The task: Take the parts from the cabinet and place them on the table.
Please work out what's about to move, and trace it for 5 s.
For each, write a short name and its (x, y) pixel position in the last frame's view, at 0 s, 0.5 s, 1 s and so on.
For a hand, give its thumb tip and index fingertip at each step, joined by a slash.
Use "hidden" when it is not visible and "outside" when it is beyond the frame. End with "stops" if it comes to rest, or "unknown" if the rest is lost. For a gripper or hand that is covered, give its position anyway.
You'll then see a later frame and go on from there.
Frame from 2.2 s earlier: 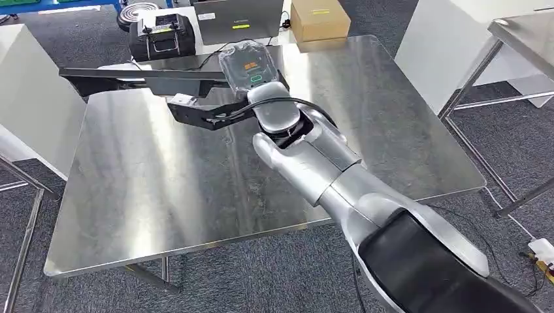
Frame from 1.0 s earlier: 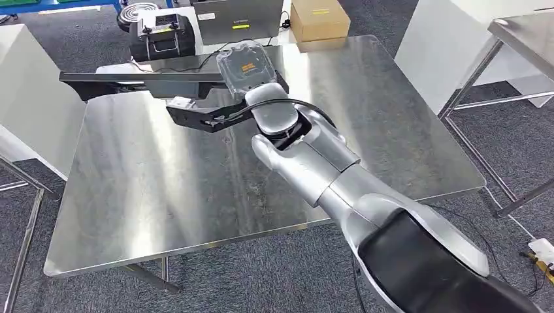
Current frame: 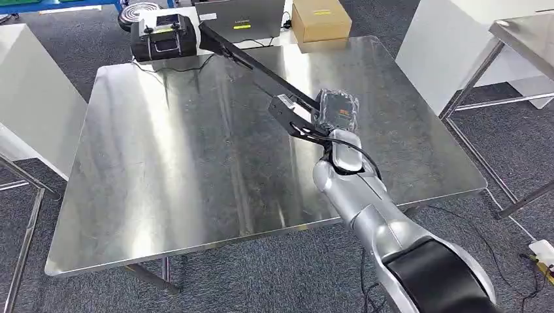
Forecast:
long black plastic part: (267, 84) (267, 104) (266, 118) (266, 120) (262, 124) (247, 151) (242, 156) (244, 155) (237, 149) (248, 142) (264, 121)
right robot hand: (313, 119)/(319, 103) (311, 127)/(317, 110) (307, 134)/(314, 106) (300, 139)/(309, 101) (289, 156)/(291, 128) (302, 95)/(309, 59) (463, 150)/(490, 129) (508, 187)/(536, 173) (470, 147)/(466, 155) (445, 156)/(432, 172) (441, 175)/(431, 188)

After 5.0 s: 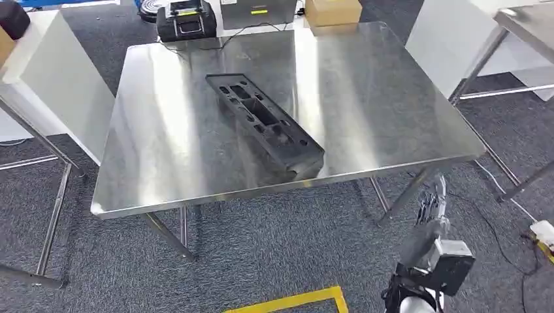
long black plastic part: (264, 121) (273, 101) (276, 87) (284, 72) (288, 60) (278, 49) (261, 40) (213, 39) (163, 41) (103, 54) (46, 71)
right robot hand: (441, 175)/(431, 188) (403, 271)/(397, 280) outside outside outside outside outside outside outside outside outside
human hand on the left: outside outside outside outside outside outside outside outside (471, 114)/(474, 111) (418, 93)/(421, 90) (370, 74)/(372, 72)
human hand on the right: outside outside outside outside outside outside outside outside outside (535, 136)/(529, 140) (503, 118)/(499, 122)

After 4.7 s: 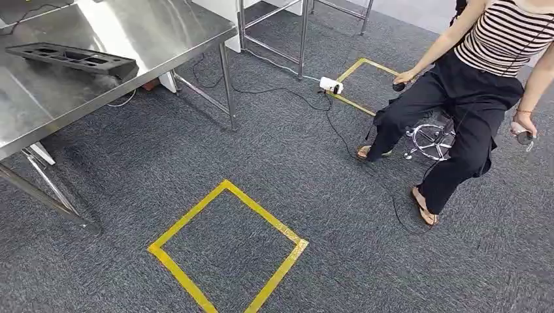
long black plastic part: (75, 61) (27, 85) (3, 112) hidden hidden hidden hidden hidden hidden hidden hidden
human hand on the left: (394, 83)/(396, 80) (344, 69)/(345, 66) (287, 62)/(286, 59) (239, 62)/(238, 60) (191, 68)/(189, 65) (150, 76)/(148, 73) (96, 95)/(93, 90) (58, 105)/(54, 101) outside outside outside
human hand on the right: (535, 136)/(529, 140) (472, 104)/(468, 108) (405, 81)/(401, 84) (353, 67)/(349, 70) (304, 59)/(299, 63) (265, 57)/(260, 61) (216, 60)/(210, 64) (169, 66)/(162, 71) (115, 83)/(109, 87) (65, 100)/(58, 105) (19, 126)/(11, 133)

